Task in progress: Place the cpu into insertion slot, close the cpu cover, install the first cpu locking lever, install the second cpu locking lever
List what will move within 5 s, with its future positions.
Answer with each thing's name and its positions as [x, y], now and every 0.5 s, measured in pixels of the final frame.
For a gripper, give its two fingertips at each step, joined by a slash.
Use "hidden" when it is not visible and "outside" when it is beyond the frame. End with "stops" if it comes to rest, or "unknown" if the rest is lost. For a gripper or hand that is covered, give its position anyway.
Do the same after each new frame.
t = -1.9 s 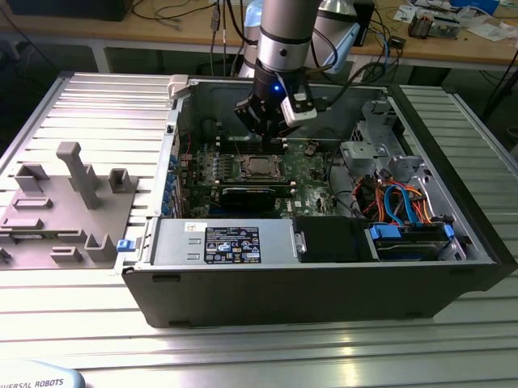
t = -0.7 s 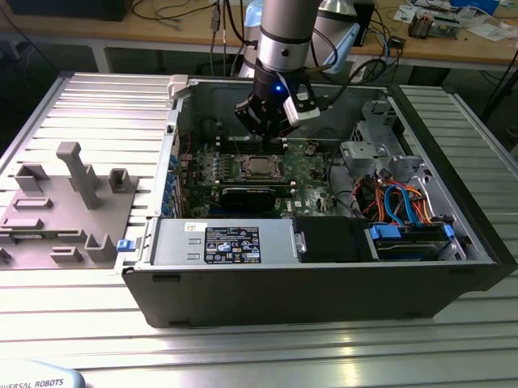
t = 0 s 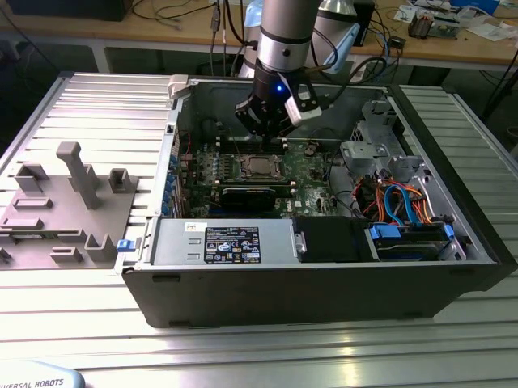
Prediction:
gripper: [265, 149]/[265, 149] [265, 149]/[265, 149] [265, 149]/[265, 149] [265, 149]/[265, 149] [262, 149]/[262, 149] [259, 149]/[259, 149] [256, 148]/[255, 148] [251, 148]/[251, 148] [244, 146]/[244, 146] [236, 145]/[236, 145] [229, 144]/[229, 144]

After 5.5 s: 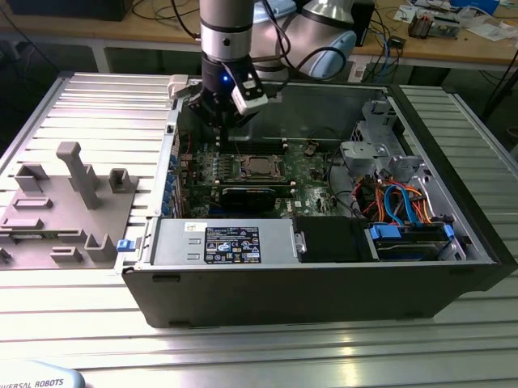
metal cpu locking lever: [236, 143] [236, 143] [236, 143] [237, 143] [237, 143] [239, 143] [244, 144] [255, 149] stops
gripper: [225, 142]/[224, 142] [223, 139]/[223, 139] [223, 138]/[223, 138] [224, 136]/[223, 136] [229, 135]/[229, 135] [234, 135]/[234, 135] [238, 135]/[238, 135] [241, 136]/[241, 136] [242, 138]/[242, 138] [242, 141]/[242, 141] [243, 144]/[243, 144]

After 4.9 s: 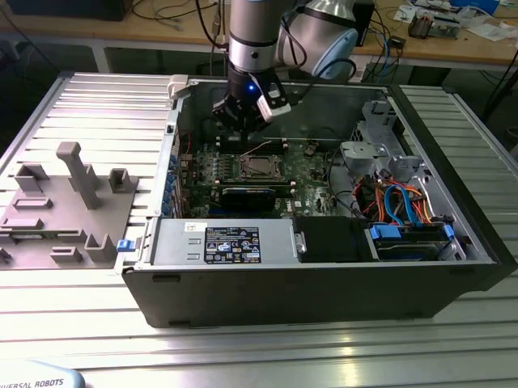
gripper: [243, 144]/[243, 144] [245, 147]/[244, 147] [246, 148]/[246, 148] [248, 148]/[248, 148] [252, 149]/[252, 149] [256, 150]/[256, 150] [261, 151]/[260, 151] [265, 152]/[265, 152] [266, 153]/[266, 153] stops

